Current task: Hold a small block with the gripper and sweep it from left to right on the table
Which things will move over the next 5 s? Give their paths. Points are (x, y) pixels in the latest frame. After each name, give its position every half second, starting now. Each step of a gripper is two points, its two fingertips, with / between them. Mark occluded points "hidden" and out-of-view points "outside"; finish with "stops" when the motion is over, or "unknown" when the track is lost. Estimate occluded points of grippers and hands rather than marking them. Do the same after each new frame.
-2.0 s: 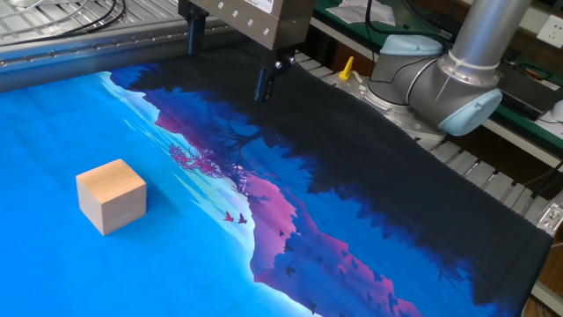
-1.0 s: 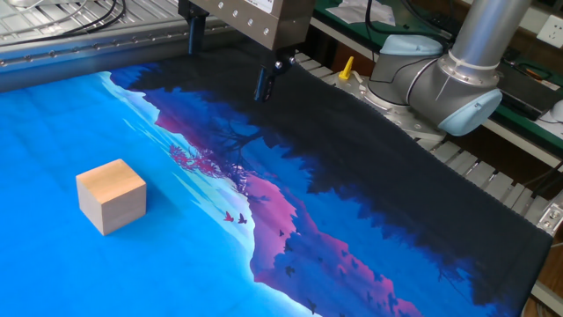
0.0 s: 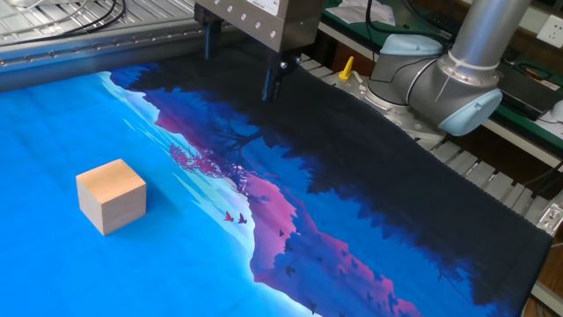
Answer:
gripper: (244, 77)/(240, 75) (245, 77)/(241, 74) (243, 76)/(240, 73) (240, 73)/(236, 71) (233, 70)/(229, 68) (225, 67)/(221, 64) (217, 65)/(213, 62) (195, 65)/(191, 62) (217, 61)/(213, 59) (209, 73)/(205, 70) (209, 81)/(196, 72)

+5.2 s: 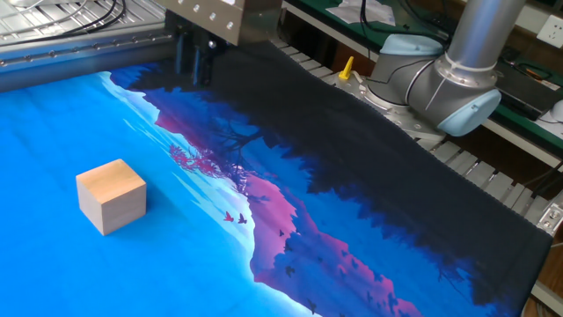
gripper: (208, 87)/(180, 70) (192, 89)/(165, 73) (176, 94)/(148, 75) (172, 106)/(129, 77) (167, 95)/(125, 65) (184, 94)/(144, 66) (189, 95)/(162, 78) (189, 113)/(160, 94) (175, 117)/(147, 97) (172, 119)/(143, 99) (147, 124)/(111, 98)

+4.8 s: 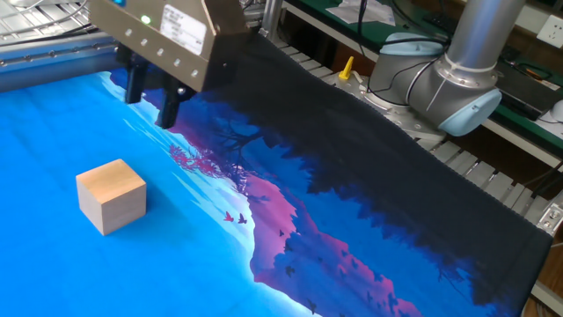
gripper: (163, 123)/(133, 103) (142, 131)/(97, 99) (132, 150)/(76, 108) (125, 155)/(75, 114) (138, 158)/(95, 118) (133, 169)/(91, 127) (124, 181)/(82, 139) (120, 191)/(78, 150) (124, 202)/(82, 162) (126, 212)/(84, 172) (123, 214)/(92, 184)

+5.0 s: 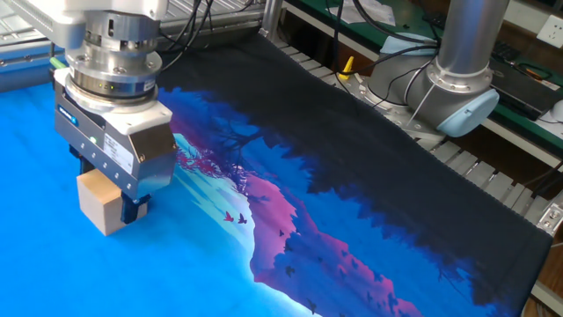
wooden block: (113, 196) (118, 199) (119, 200) (122, 202) (128, 208) (134, 215) (142, 226) (150, 236) (160, 243) (173, 247) (182, 252)
gripper: (123, 214)/(91, 184) (123, 212)/(96, 186) (121, 208)/(100, 189) (123, 210)/(102, 190) (127, 216)/(107, 196) (134, 225)/(114, 204) (146, 239)/(116, 207) (153, 255)/(123, 221) (161, 265)/(131, 229) (179, 266)/(147, 231) (192, 271)/(158, 235)

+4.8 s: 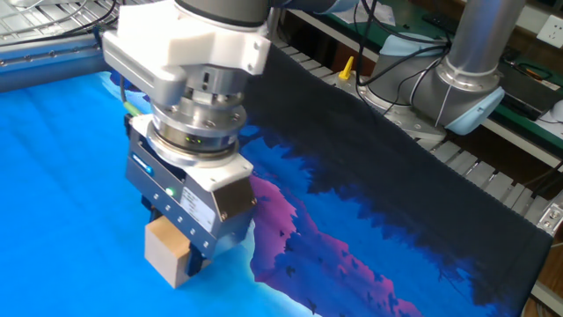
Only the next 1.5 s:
wooden block: (179, 249) (188, 257) (197, 265) (205, 271)
gripper: (189, 268)/(155, 232) (200, 279)/(167, 243) (211, 290)/(177, 252) (215, 297)/(181, 257)

